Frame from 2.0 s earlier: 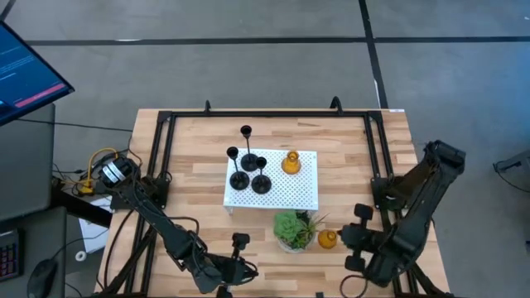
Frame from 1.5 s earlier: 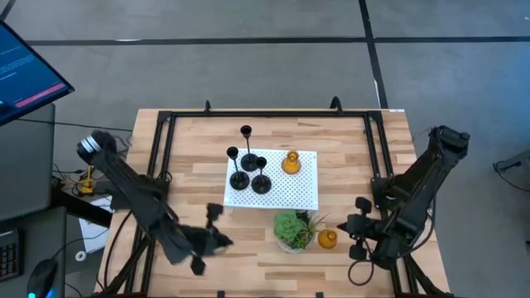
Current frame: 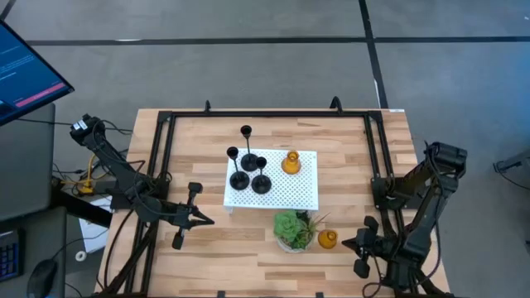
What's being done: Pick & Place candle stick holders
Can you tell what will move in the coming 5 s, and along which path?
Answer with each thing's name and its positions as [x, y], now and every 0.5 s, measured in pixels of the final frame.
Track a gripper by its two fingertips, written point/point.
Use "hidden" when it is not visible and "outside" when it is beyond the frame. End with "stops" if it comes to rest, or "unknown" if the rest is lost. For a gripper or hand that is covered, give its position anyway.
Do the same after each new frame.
robot's right gripper: [342, 242]/[342, 242] [332, 243]/[336, 233] [324, 238]/[331, 223] [325, 235]/[330, 224] [326, 237]/[331, 228] stops

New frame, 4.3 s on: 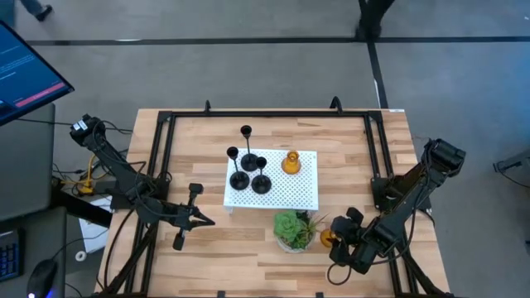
amber glass candlestick holder: [330, 238] hidden hidden hidden [301, 177] [300, 180] hidden hidden [298, 185] stops
robot's right gripper: [327, 238]/[331, 230] [327, 239]/[331, 230] [330, 226]/[334, 218] [325, 200]/[329, 191] [302, 183]/[306, 174] [296, 182]/[299, 173] [292, 188]/[295, 179] [291, 187]/[294, 178] [291, 188]/[296, 173] [294, 185]/[299, 170] [302, 179]/[307, 163]

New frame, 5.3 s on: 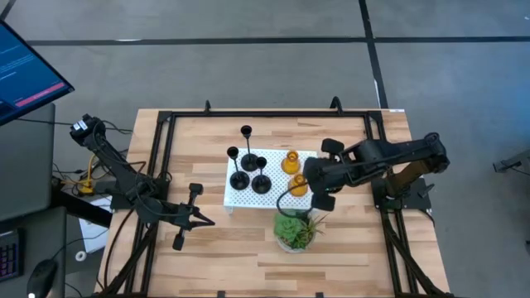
robot's left gripper: [214, 223]/[213, 224] [214, 223]/[213, 224] [217, 222]/[217, 223] [224, 203]/[224, 203] [222, 182]/[222, 183] [204, 192]/[204, 192] [197, 185]/[197, 186] [193, 182]/[193, 182] [201, 185]/[201, 186] stops
robot's right gripper: [312, 178]/[313, 173] [307, 199]/[307, 199] [301, 201]/[301, 201] [318, 186]/[318, 186] [326, 176]/[326, 176] [335, 176]/[335, 176] [343, 175]/[343, 175] [349, 174]/[349, 174] [350, 167]/[350, 167] [335, 183]/[335, 183] [334, 191]/[334, 191]

